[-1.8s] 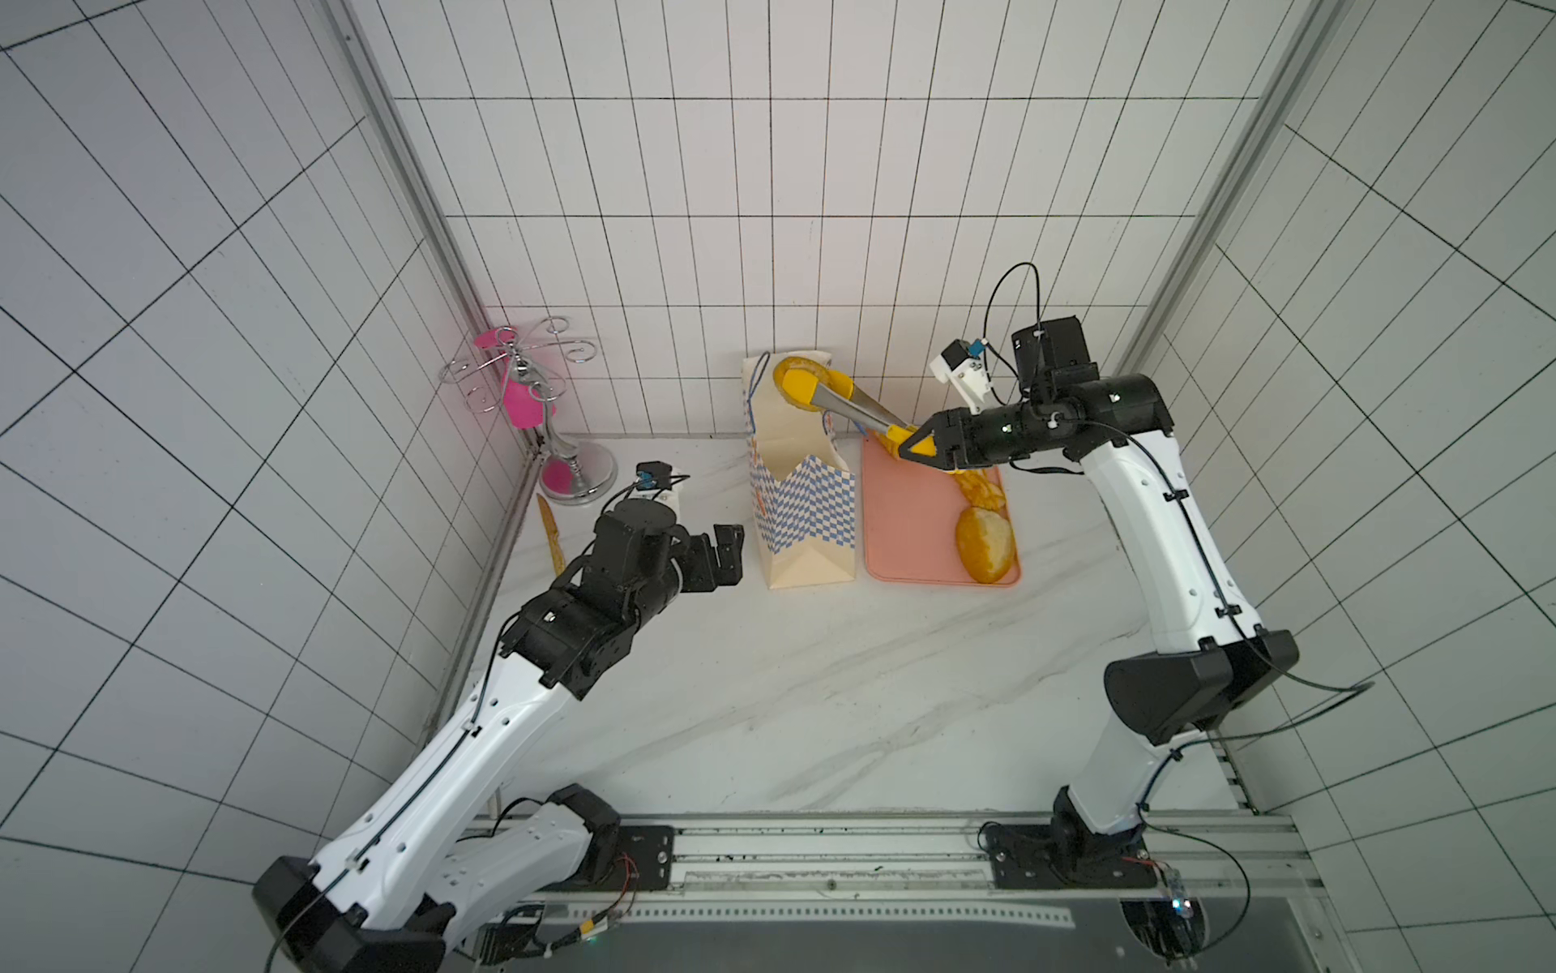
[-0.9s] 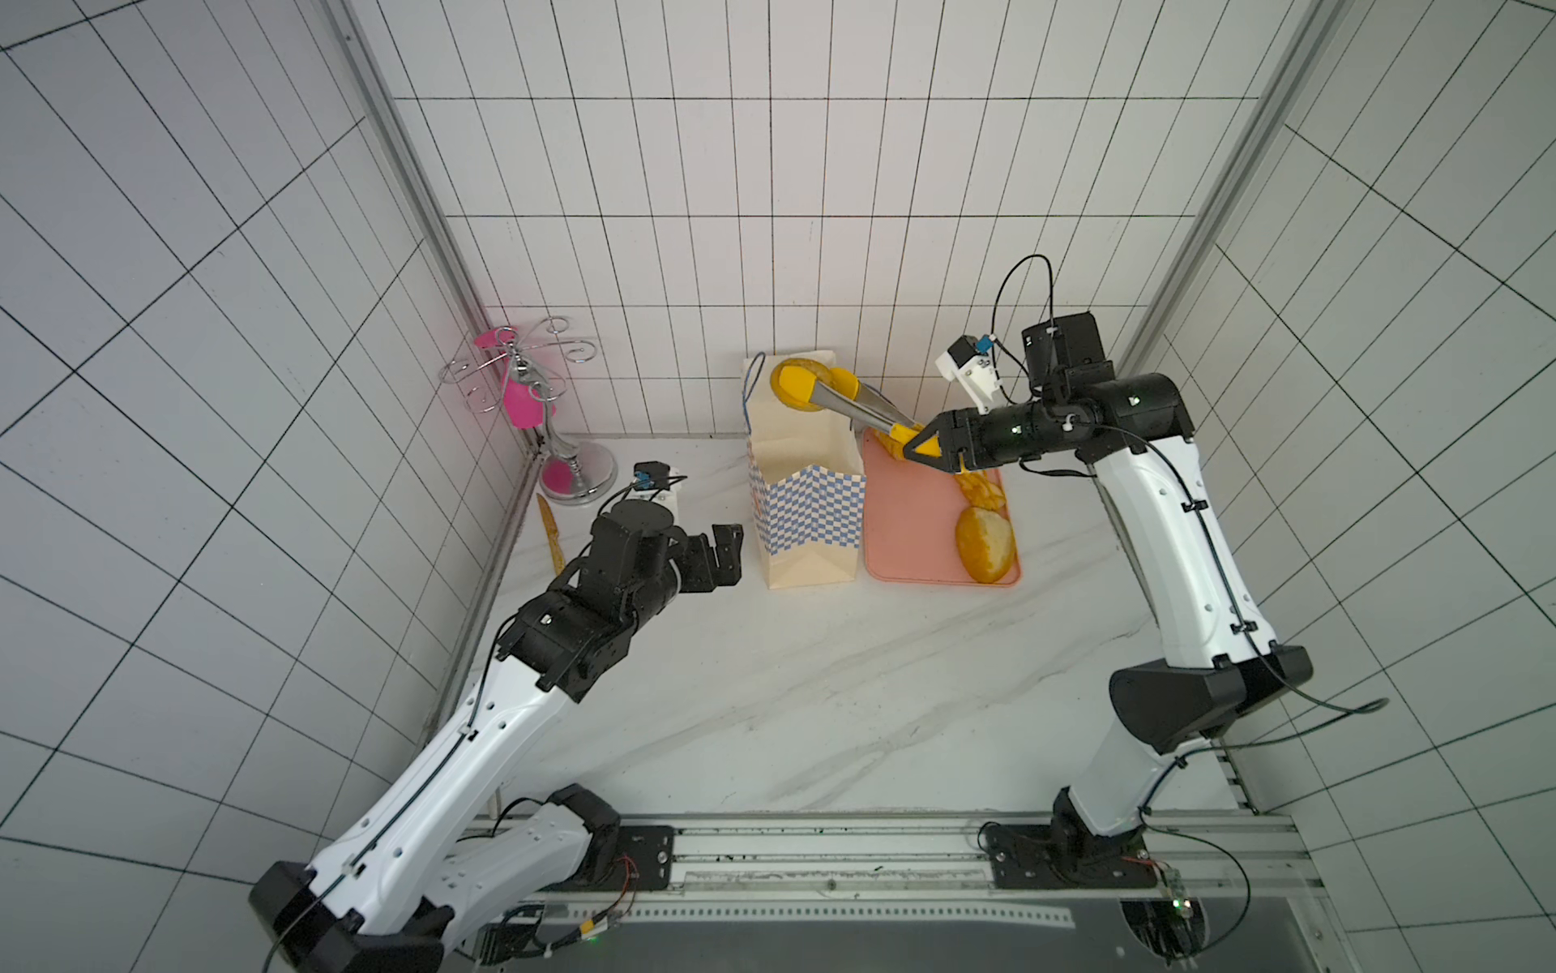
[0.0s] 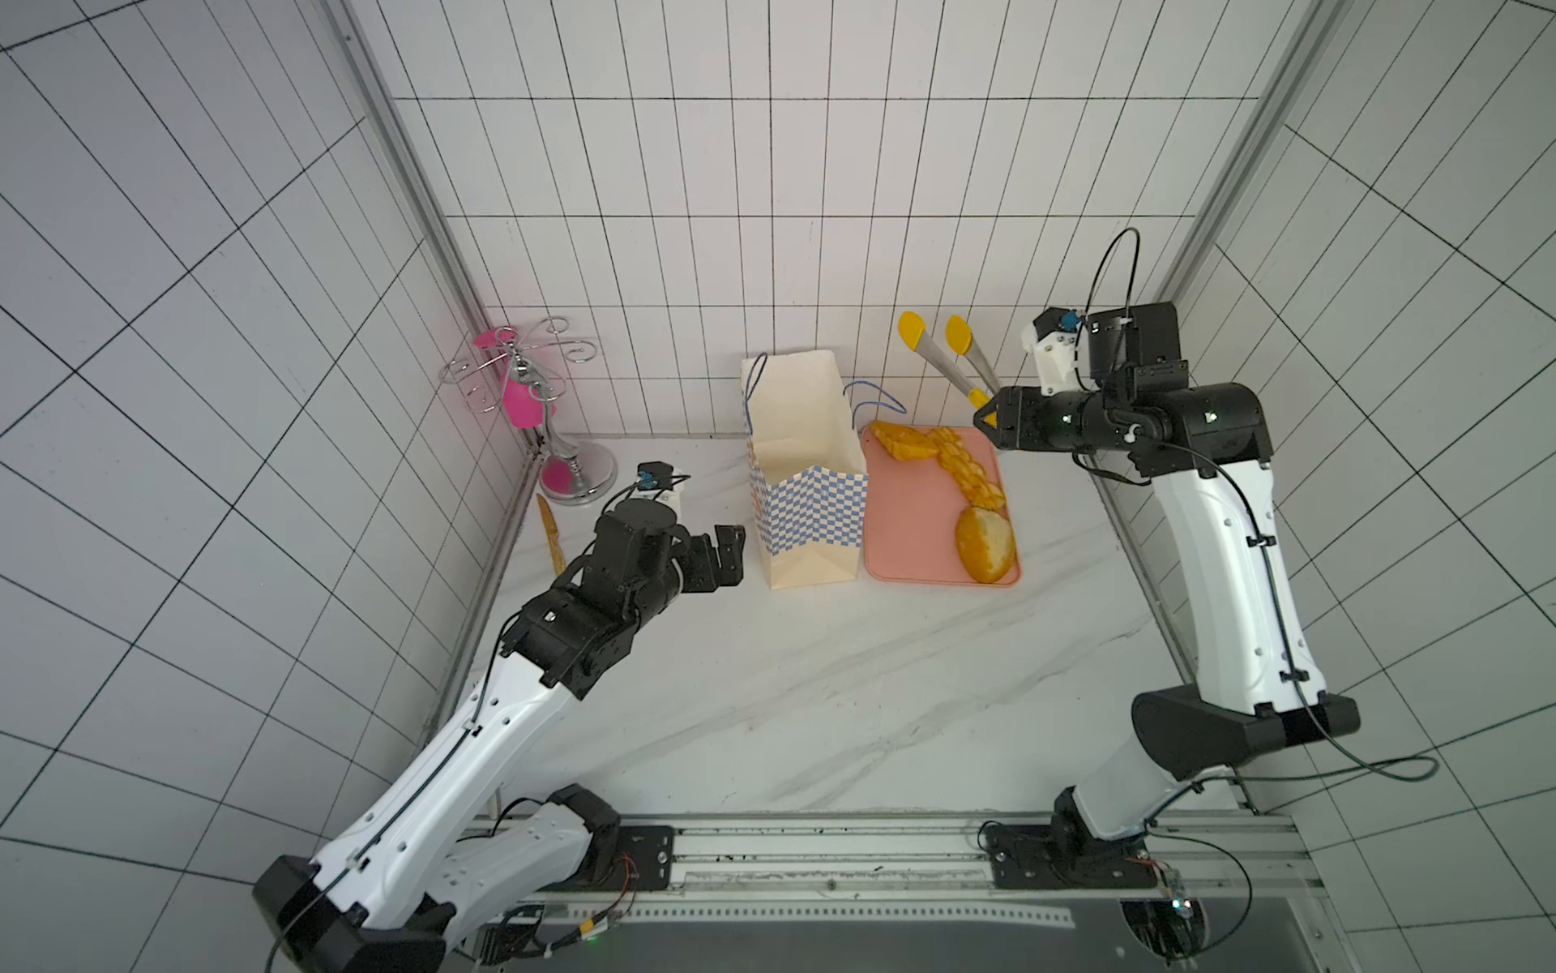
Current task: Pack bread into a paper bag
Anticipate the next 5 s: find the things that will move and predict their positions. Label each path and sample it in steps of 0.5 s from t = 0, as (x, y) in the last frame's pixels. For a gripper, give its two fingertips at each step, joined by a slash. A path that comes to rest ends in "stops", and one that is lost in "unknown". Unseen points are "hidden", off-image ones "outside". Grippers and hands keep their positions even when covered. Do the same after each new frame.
yellow-tipped metal tongs: (953, 370) (997, 450) (1014, 528) (1010, 547) (1006, 562) (1004, 555) (1004, 521) (1001, 476) (977, 396) (919, 366) (869, 387)
oval bread loaf: (985, 542) (985, 542) (985, 542) (985, 542) (984, 542) (982, 535) (984, 496) (979, 444) (941, 352) (864, 322) (803, 349)
robot's right gripper: (978, 418)/(1013, 420) (1001, 478)/(1036, 483) (1016, 556)/(1053, 564) (1013, 589)/(1053, 597) (1007, 589)/(1046, 597) (1002, 591)/(1038, 598) (1002, 587)/(1034, 593) (1005, 508)/(1037, 515) (1000, 440)/(1030, 445) (951, 411)/(973, 413) (901, 429)/(920, 430)

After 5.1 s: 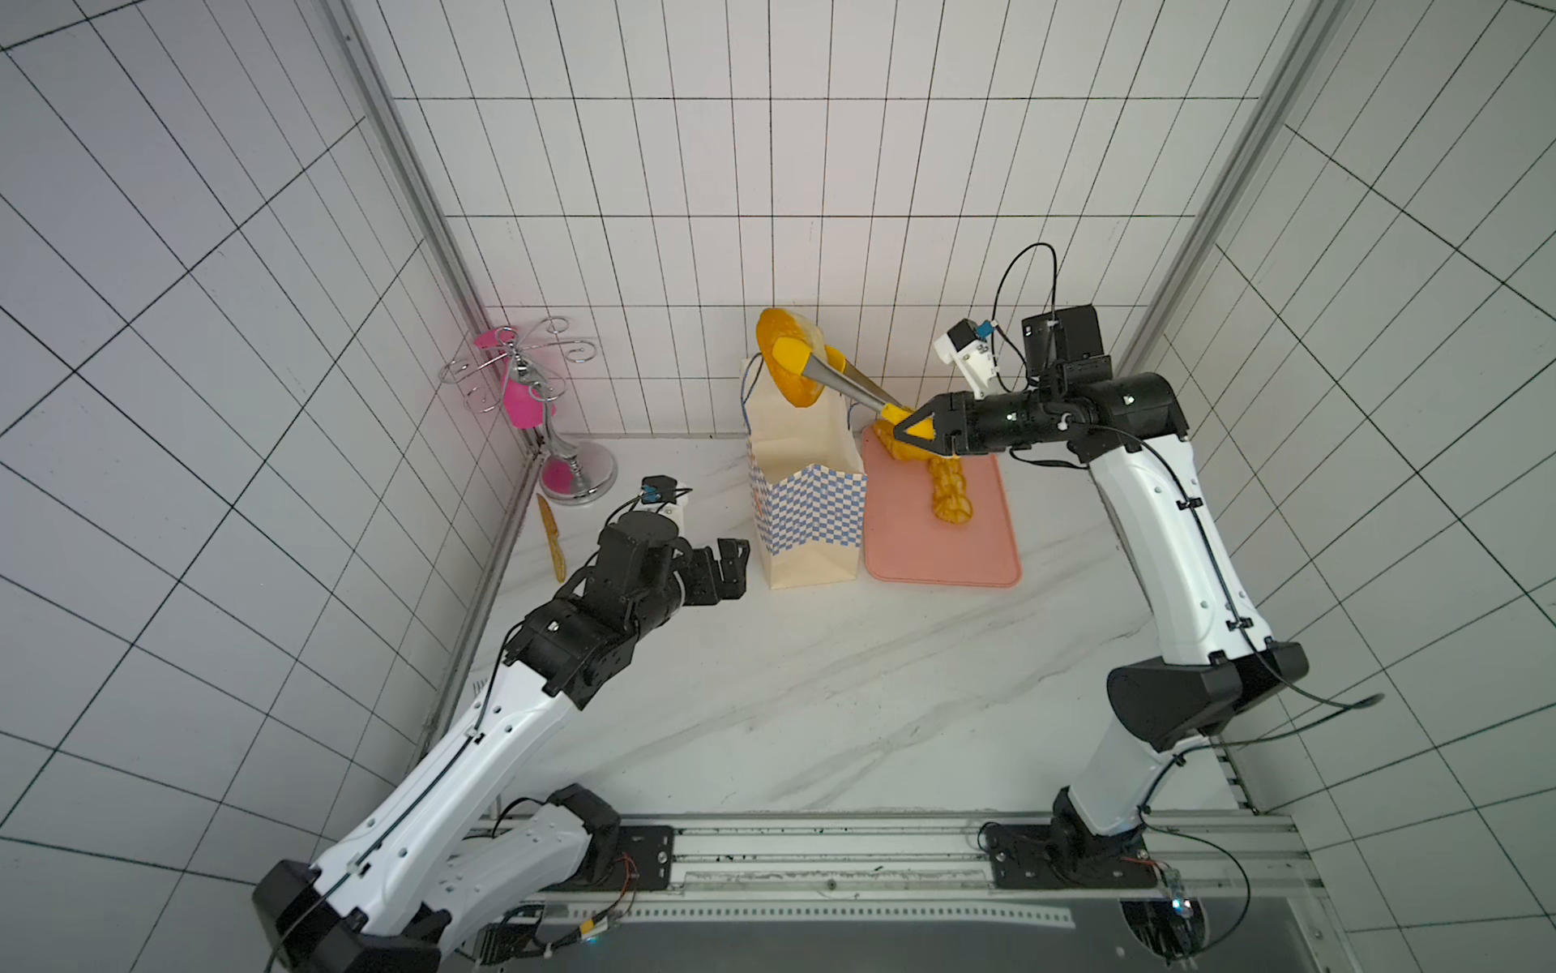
yellow-tipped metal tongs: (858, 394) (858, 418) (863, 409) (936, 383) (989, 433) (980, 476) (975, 495) (977, 489) (999, 459) (975, 374) (900, 366)
oval bread loaf: (790, 358) (797, 389) (761, 484) stops
long twisted bread: (948, 479) (948, 479) (948, 479) (948, 479) (948, 479) (948, 479) (948, 479) (953, 475) (974, 430) (931, 325) (827, 311)
robot's right gripper: (897, 432)/(916, 433) (896, 457)/(918, 458) (902, 451)/(926, 450) (957, 433)/(991, 432) (1000, 471)/(1036, 477) (981, 501)/(1014, 506) (968, 520)/(997, 524) (973, 513)/(999, 517) (999, 486)/(1026, 491) (995, 419)/(1020, 423) (930, 412)/(946, 414)

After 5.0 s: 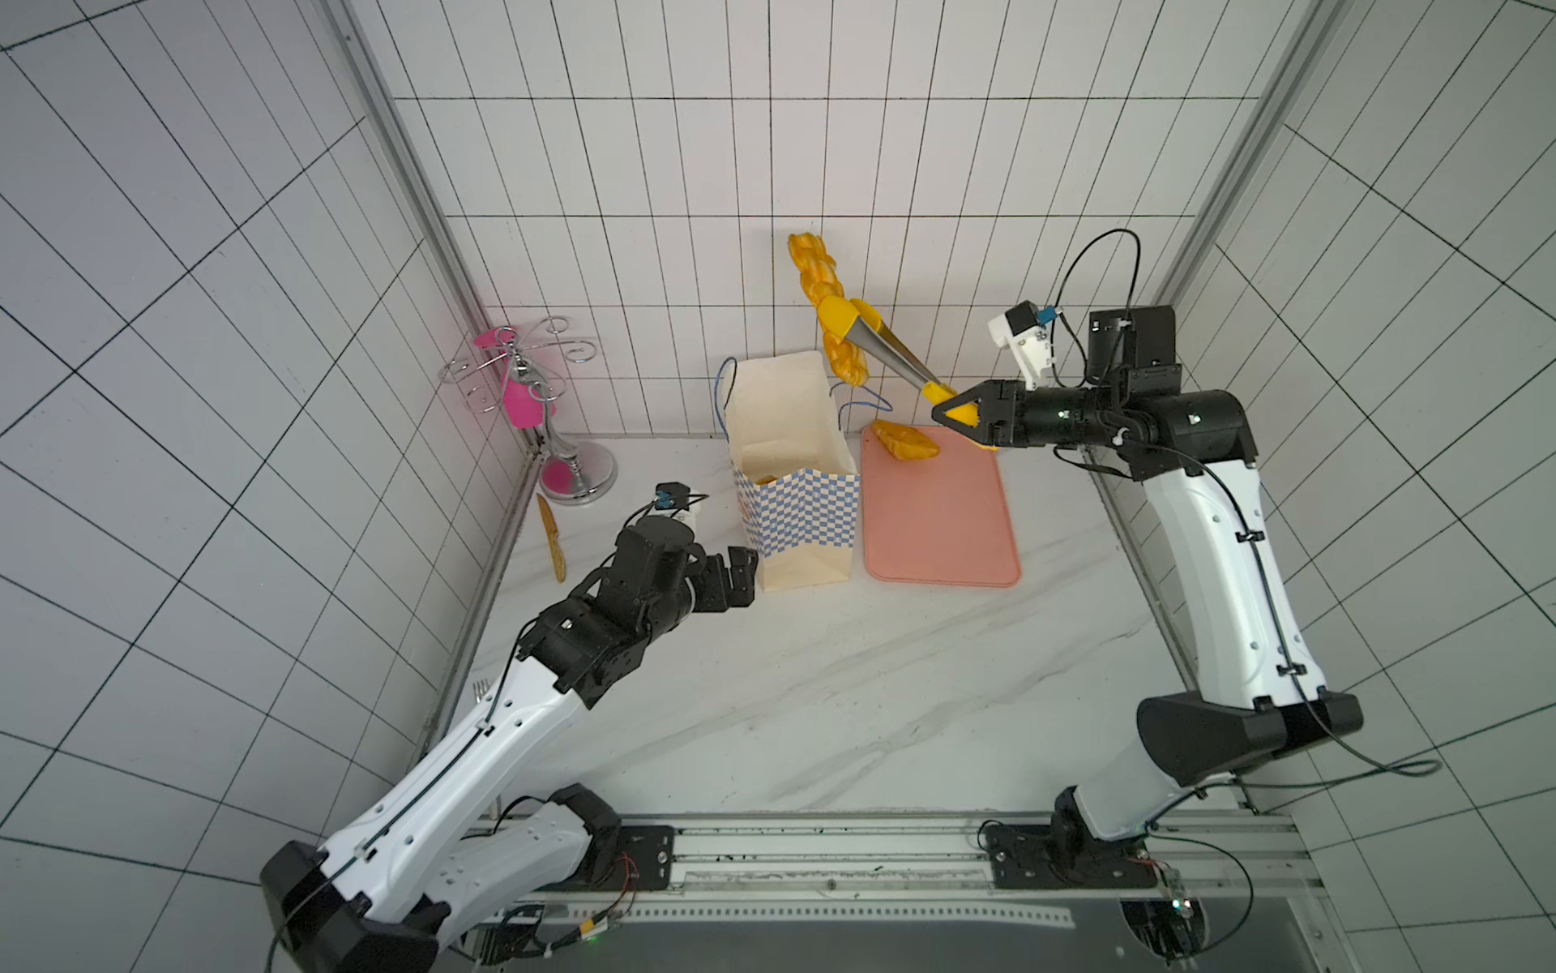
yellow-tipped metal tongs: (902, 365) (872, 386) (858, 404) (858, 420) (891, 403) (979, 391) (953, 450) (944, 462) (943, 450) (945, 463) (949, 470)
long twisted bread: (829, 309) (799, 335) (786, 360) (788, 408) (778, 472) stops
robot's right gripper: (935, 412)/(951, 414) (900, 417)/(914, 418) (889, 440)/(903, 443) (886, 459)/(905, 462) (914, 445)/(936, 446) (999, 431)/(1030, 438) (961, 475)/(988, 483) (952, 485)/(976, 493) (949, 471)/(972, 477) (945, 494)/(968, 501) (956, 491)/(979, 498)

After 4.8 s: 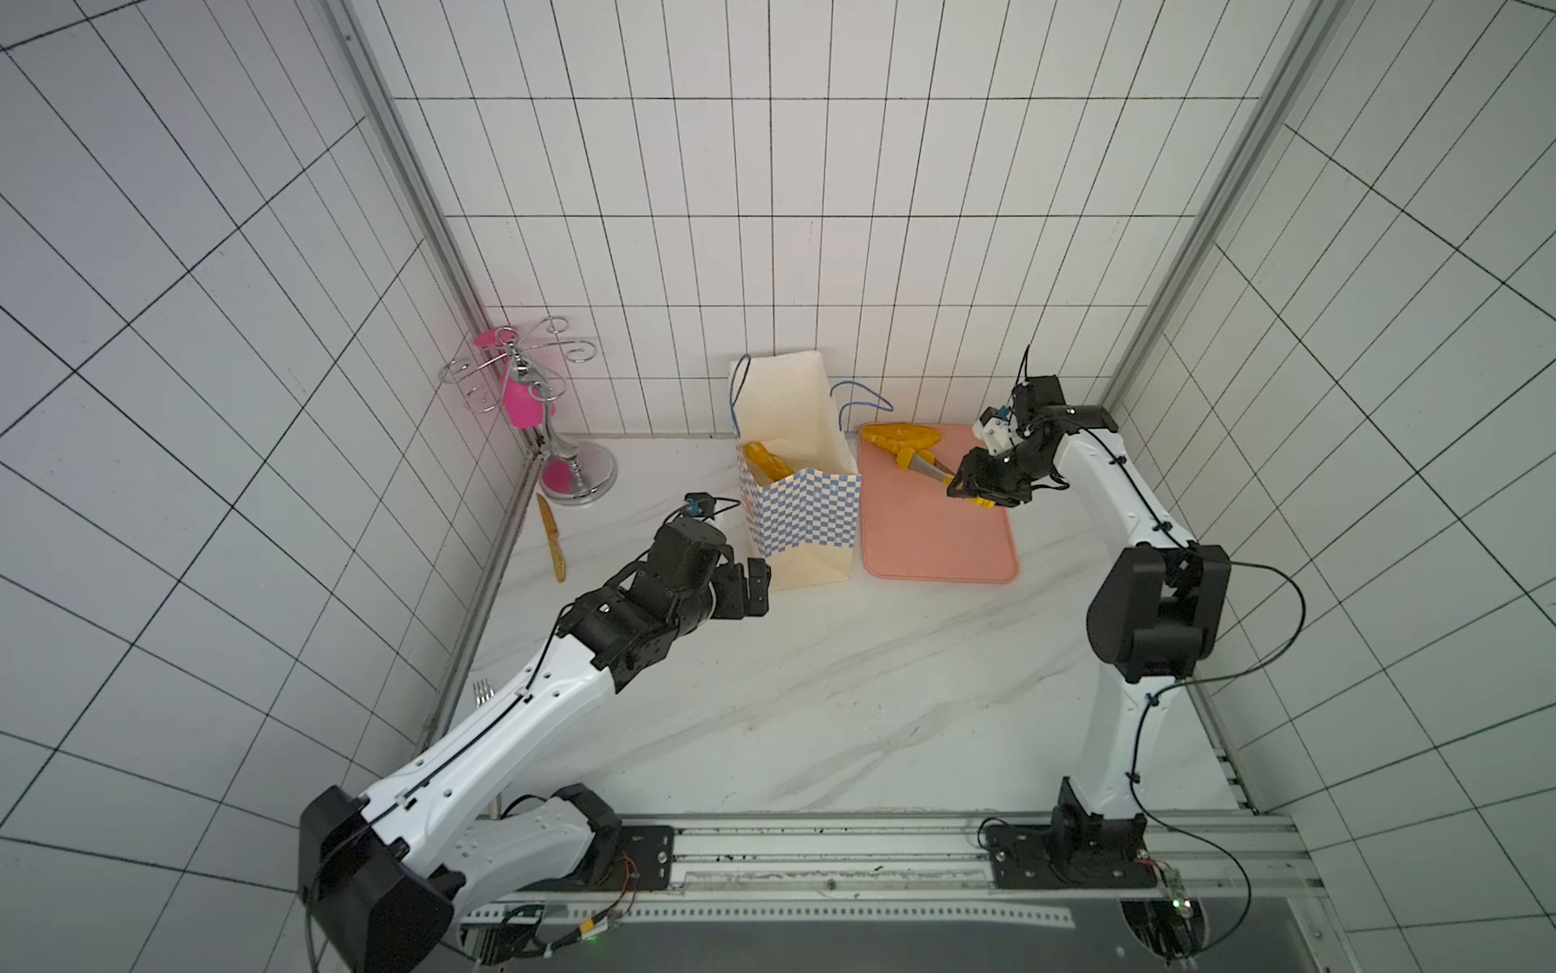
yellow-tipped metal tongs: (946, 474) (954, 464) (961, 453) (966, 446) (961, 449) (975, 414) (986, 376) (967, 357) (929, 379) (902, 420) (902, 423)
triangular golden pastry: (900, 438) (899, 438) (898, 438) (896, 438) (896, 438) (905, 398) (903, 353) (865, 325) (817, 350) (791, 401) (798, 409)
robot's right gripper: (951, 492)/(973, 498) (961, 484)/(986, 493) (978, 459)/(1001, 471) (972, 459)/(993, 471) (967, 464)/(983, 475) (978, 440)/(994, 450) (997, 407)/(1013, 416) (992, 391)/(1006, 397) (944, 417)/(956, 420) (928, 463)/(942, 466) (928, 464)/(943, 466)

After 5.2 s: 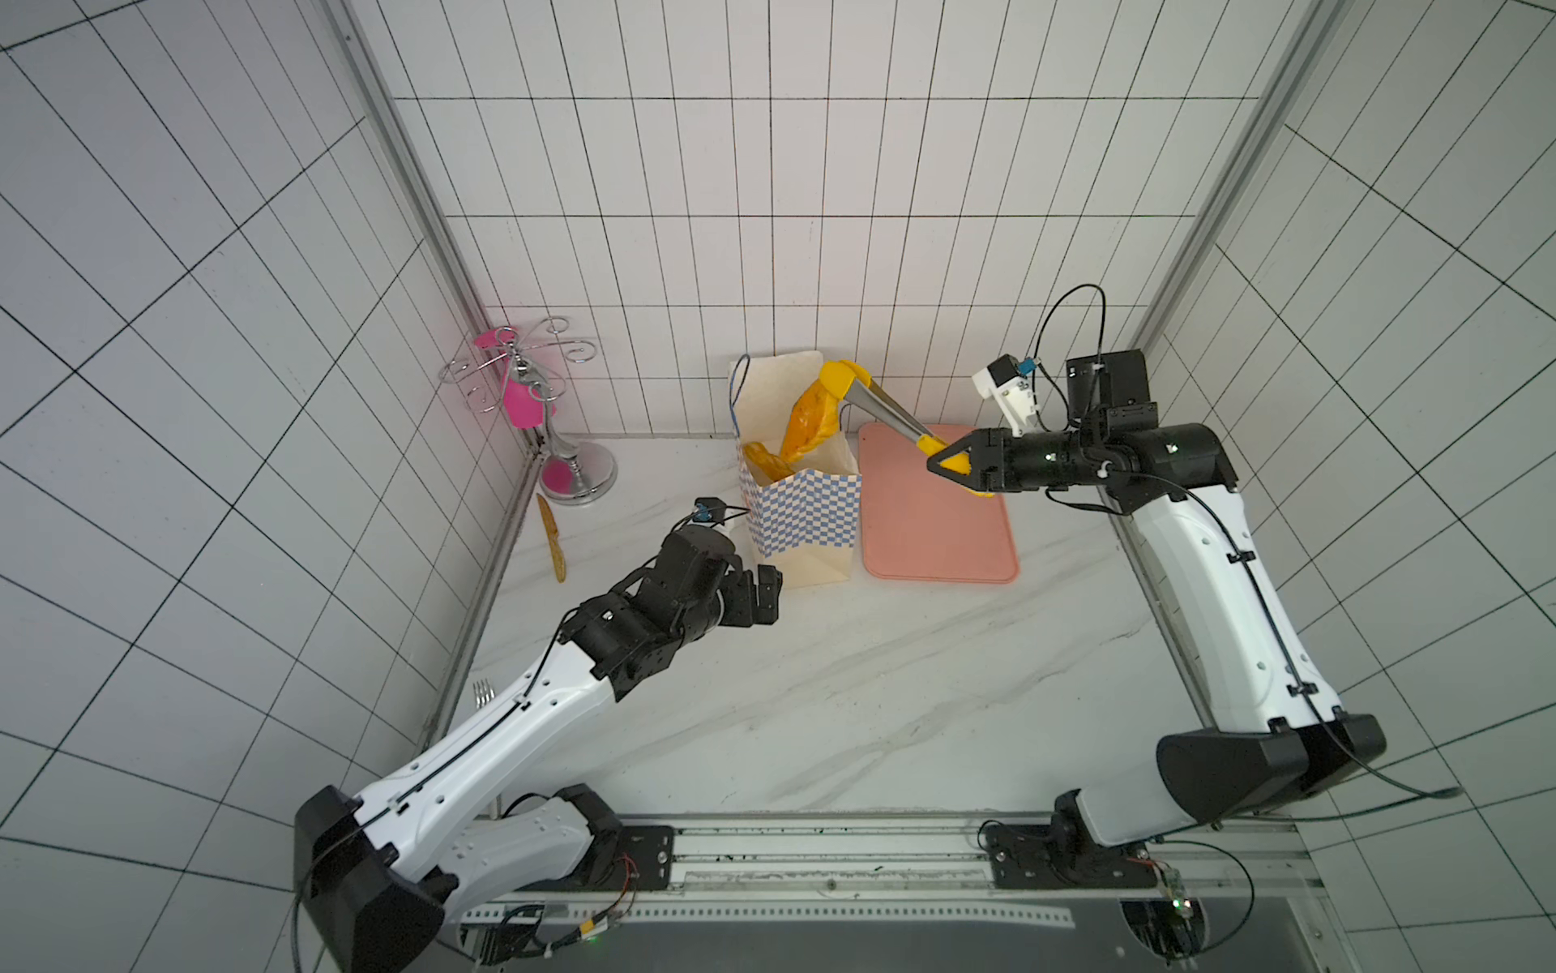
yellow-tipped metal tongs: (902, 423) (919, 409) (1046, 488) (1064, 536) (1059, 553) (1060, 538) (1057, 527) stops
triangular golden pastry: (810, 421) (771, 479) stops
robot's left gripper: (715, 577)/(780, 579) (715, 577)/(780, 579) (720, 576)/(784, 578) (718, 579)/(782, 581) (717, 579)/(781, 581) (717, 579)/(781, 581) (719, 583)/(782, 584) (721, 584)/(784, 585) (722, 585)/(784, 586) (712, 577)/(776, 575) (666, 506)/(735, 508)
robot's right gripper: (928, 464)/(944, 466) (943, 456)/(961, 458) (1047, 504)/(1072, 512) (1053, 559)/(1077, 569) (1043, 581)/(1066, 590) (1041, 575)/(1063, 584) (1037, 568)/(1058, 576) (1029, 568)/(1058, 579) (1013, 559)/(1064, 581) (1019, 539)/(1074, 564) (1023, 527)/(1087, 533)

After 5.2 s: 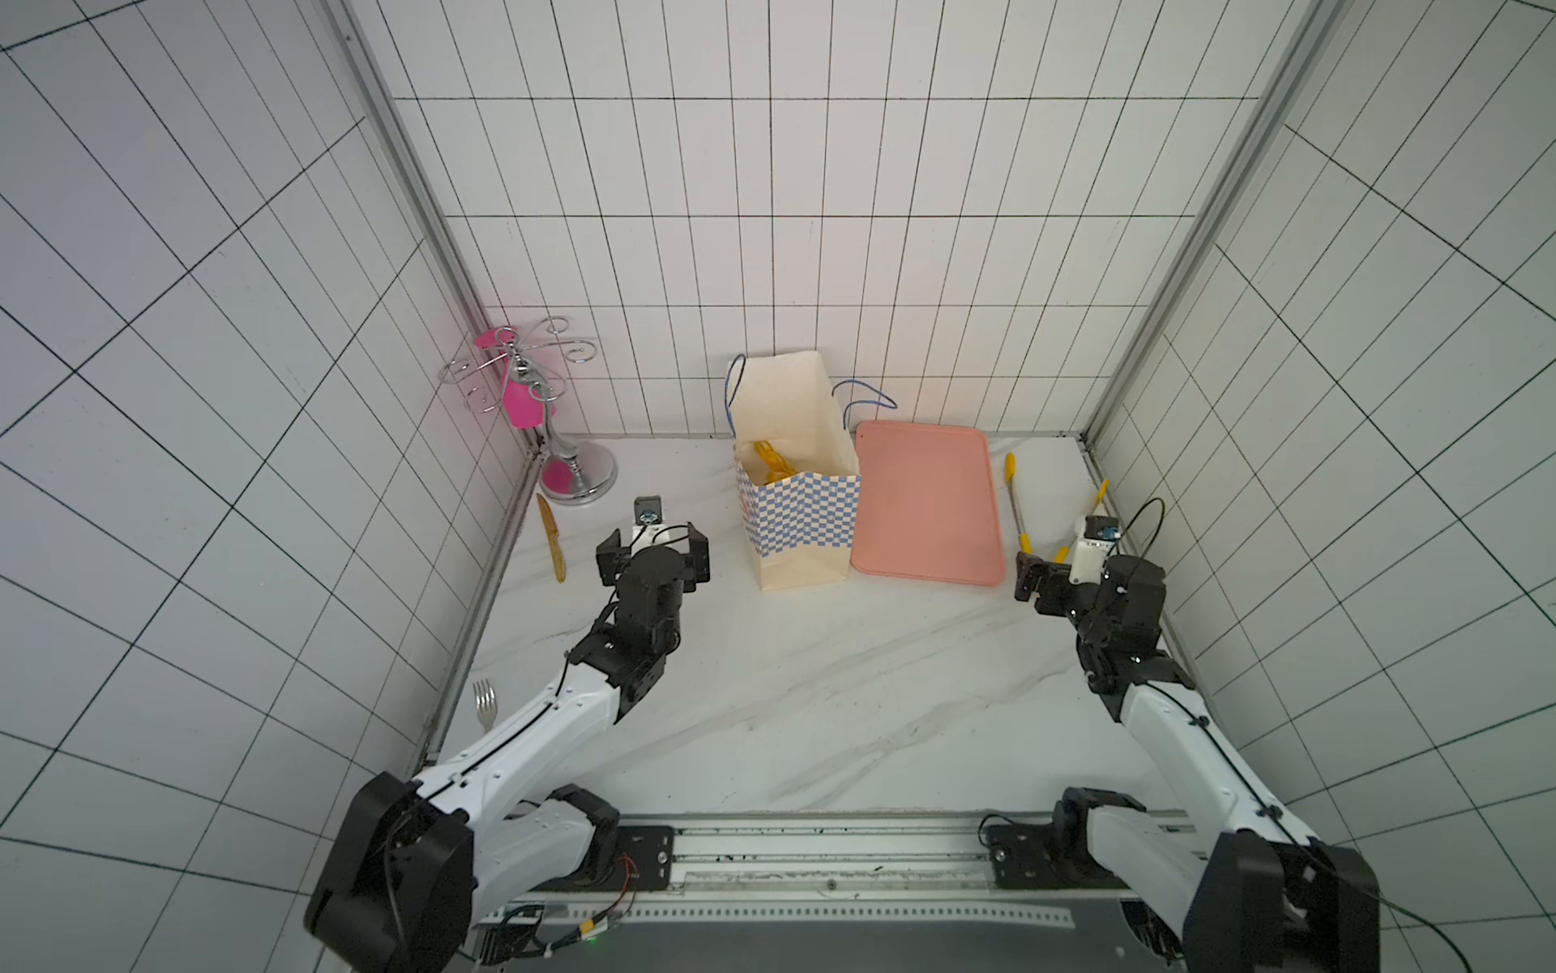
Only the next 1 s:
robot's left gripper: (622, 533)/(689, 527) (574, 560)/(636, 548) (590, 556)/(648, 547)

